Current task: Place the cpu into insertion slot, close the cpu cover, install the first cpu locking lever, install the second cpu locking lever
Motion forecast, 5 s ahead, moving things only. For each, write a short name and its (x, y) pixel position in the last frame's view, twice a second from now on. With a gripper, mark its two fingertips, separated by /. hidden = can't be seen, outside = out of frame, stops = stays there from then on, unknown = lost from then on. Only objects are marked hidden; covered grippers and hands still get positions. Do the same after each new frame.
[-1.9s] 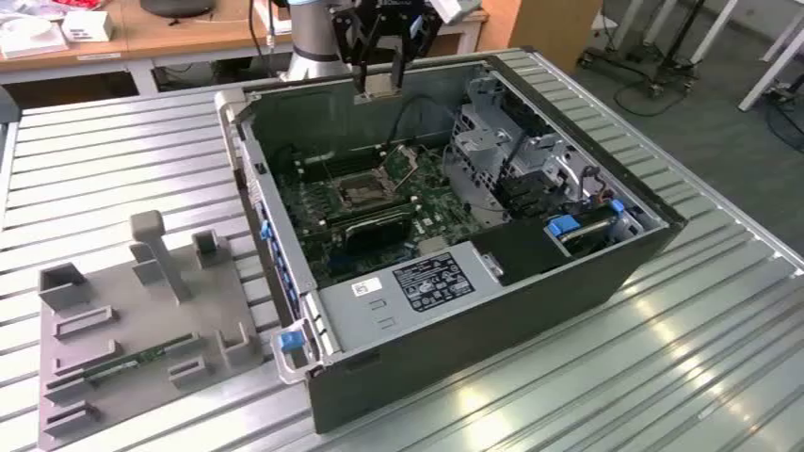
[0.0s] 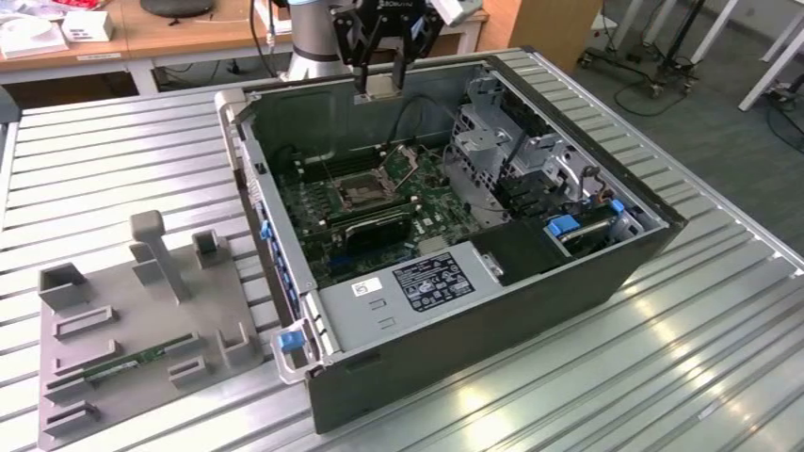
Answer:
silver square cpu: (378, 88) (378, 89) (379, 91) (379, 93) (379, 94) (380, 95) (381, 96) (381, 100) (382, 103) stops
gripper: (393, 91)/(362, 95) (393, 91)/(362, 96) (393, 93)/(362, 97) (393, 95)/(362, 99) (393, 96)/(362, 100) (393, 96)/(362, 101) (393, 98)/(362, 103) (393, 101)/(362, 106) (393, 105)/(362, 109) (392, 108)/(362, 113) (392, 111)/(362, 116)

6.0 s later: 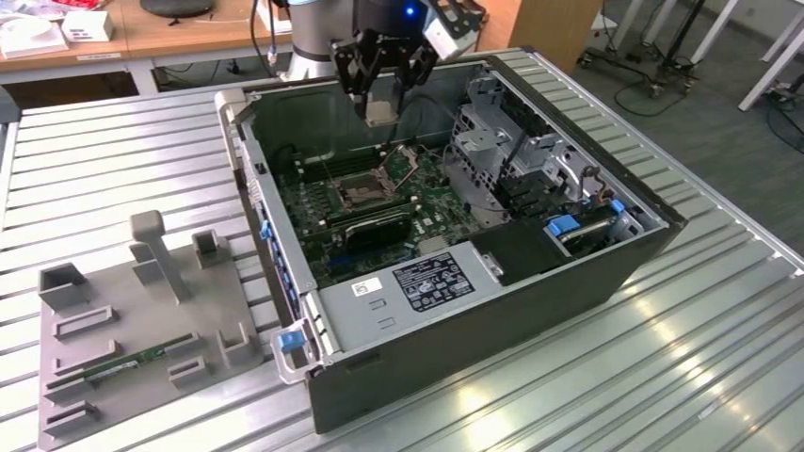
silver square cpu: (381, 114) (381, 114) (381, 115) (381, 116) (380, 118) (380, 120) (380, 122) (379, 124) (379, 124) (378, 128) (378, 132)
gripper: (392, 114)/(362, 119) (392, 115)/(362, 120) (392, 115)/(362, 120) (392, 116)/(362, 121) (391, 119)/(362, 124) (391, 122)/(362, 127) (391, 124)/(362, 129) (391, 124)/(362, 129) (391, 125)/(362, 130) (390, 128)/(362, 133) (389, 133)/(360, 138)

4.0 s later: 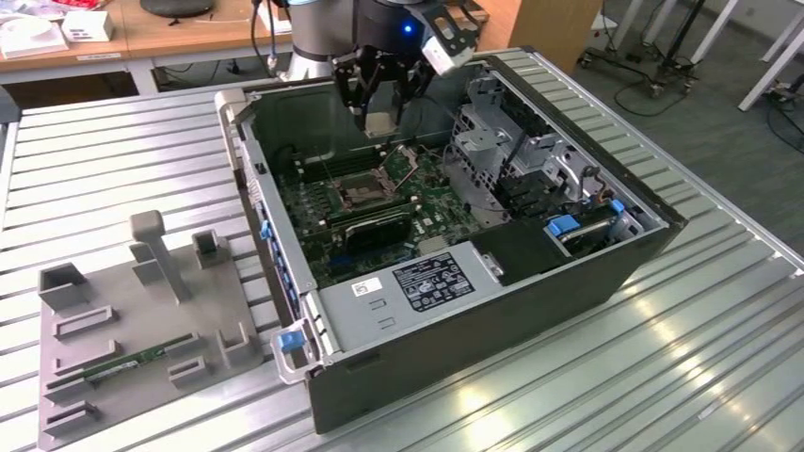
silver square cpu: (379, 124) (378, 128) (378, 132) (377, 137) stops
gripper: (391, 125)/(362, 130) (390, 128)/(362, 133) (389, 133)/(360, 138) (388, 136)/(360, 141) (389, 137)/(360, 141) (390, 139)/(360, 141) (391, 140)/(361, 141) (392, 142)/(362, 141) stops

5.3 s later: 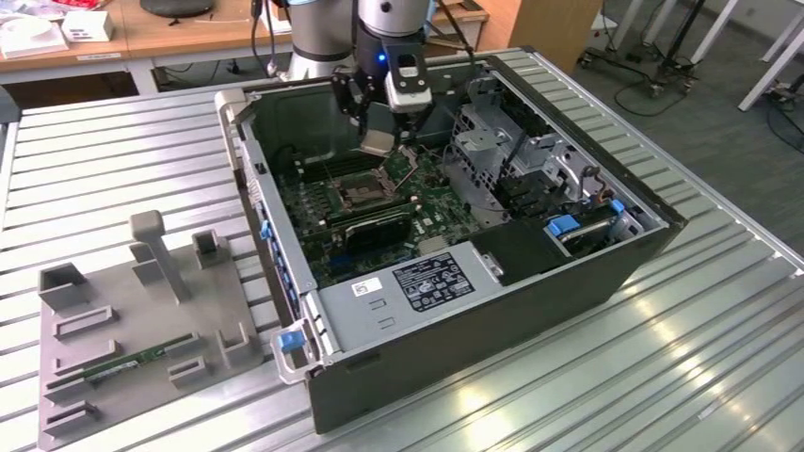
gripper: (395, 149)/(366, 142) (395, 151)/(367, 142) (396, 153)/(368, 142) (396, 155)/(370, 143) (396, 157)/(372, 143) (396, 159)/(373, 144) (396, 161)/(375, 145) (395, 162)/(377, 145) stops

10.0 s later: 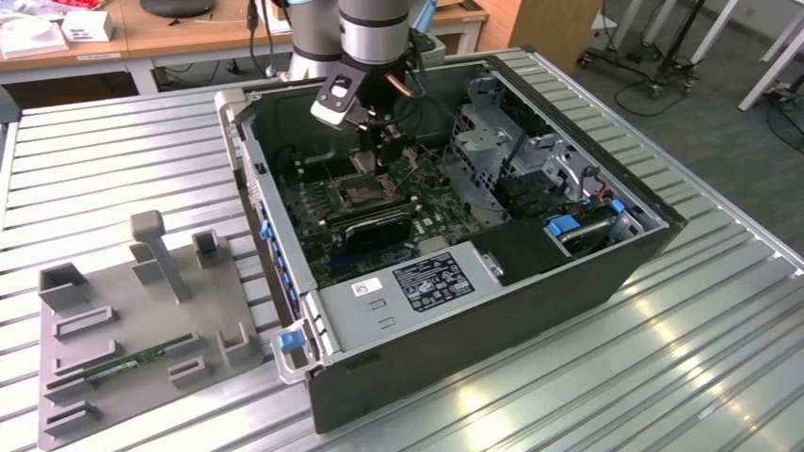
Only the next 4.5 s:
silver square cpu: (367, 161) (366, 163) (366, 165) (365, 168) (365, 170) (364, 171) (364, 172) stops
gripper: (382, 175)/(369, 156) (381, 176)/(369, 157) (380, 177)/(368, 158) (379, 180)/(367, 161) (378, 183)/(366, 165) (378, 184)/(366, 165) (378, 184)/(366, 166) stops

